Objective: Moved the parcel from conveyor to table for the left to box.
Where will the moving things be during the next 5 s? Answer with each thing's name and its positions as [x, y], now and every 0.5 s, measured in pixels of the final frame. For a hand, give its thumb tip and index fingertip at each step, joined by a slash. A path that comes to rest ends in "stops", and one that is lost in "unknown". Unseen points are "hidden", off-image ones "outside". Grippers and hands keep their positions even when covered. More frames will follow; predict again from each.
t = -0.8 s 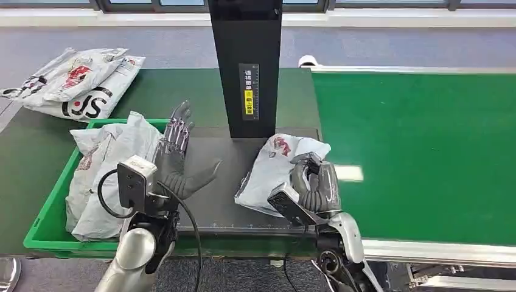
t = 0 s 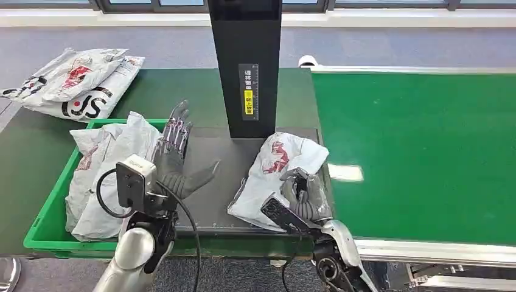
white plastic parcel with red logo: [277, 182] [277, 188] [277, 192] [277, 192] [277, 192] [277, 192] [277, 192] [279, 193] [281, 194] [273, 188] [242, 163]
left robot hand: [219, 161]/[186, 102] [218, 161]/[185, 103] [219, 162]/[186, 105] [229, 168]/[198, 114] [271, 188]/[253, 137] [297, 201]/[286, 152] [298, 199]/[289, 162] [294, 197]/[286, 172] [288, 199]/[281, 184] [278, 186]/[272, 174] [242, 151]/[238, 139]
right robot hand: [286, 182]/[296, 171] [288, 180]/[312, 145] [297, 175]/[339, 120] [336, 164]/[404, 104] [356, 155]/[433, 98] [354, 148]/[431, 92] [344, 145]/[420, 87] [340, 143]/[414, 83] [343, 140]/[418, 80] [346, 139]/[422, 78] [353, 141]/[433, 82]

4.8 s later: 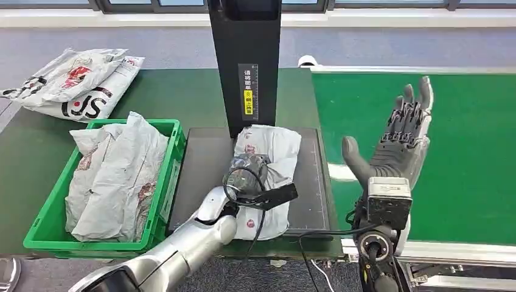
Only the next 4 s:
white plastic parcel with red logo: [264, 181] [207, 136] [150, 90] [56, 109] [46, 155] [65, 163] [84, 170] [92, 174] [93, 175]
left robot hand: [270, 172]/[266, 160] [200, 121]/[195, 108] [129, 70]/[123, 57] [35, 94]/[25, 85] [41, 139]/[36, 130] [74, 150]/[62, 127] [108, 162]/[88, 125] [124, 154]/[91, 111] [131, 125]/[72, 80]
right robot hand: [347, 138]/[426, 77] [360, 147]/[443, 90] [373, 156]/[460, 102] [376, 165]/[462, 111] [371, 165]/[455, 108] [372, 164]/[456, 106] [373, 162]/[457, 103] [374, 160]/[459, 102] [377, 158]/[463, 100]

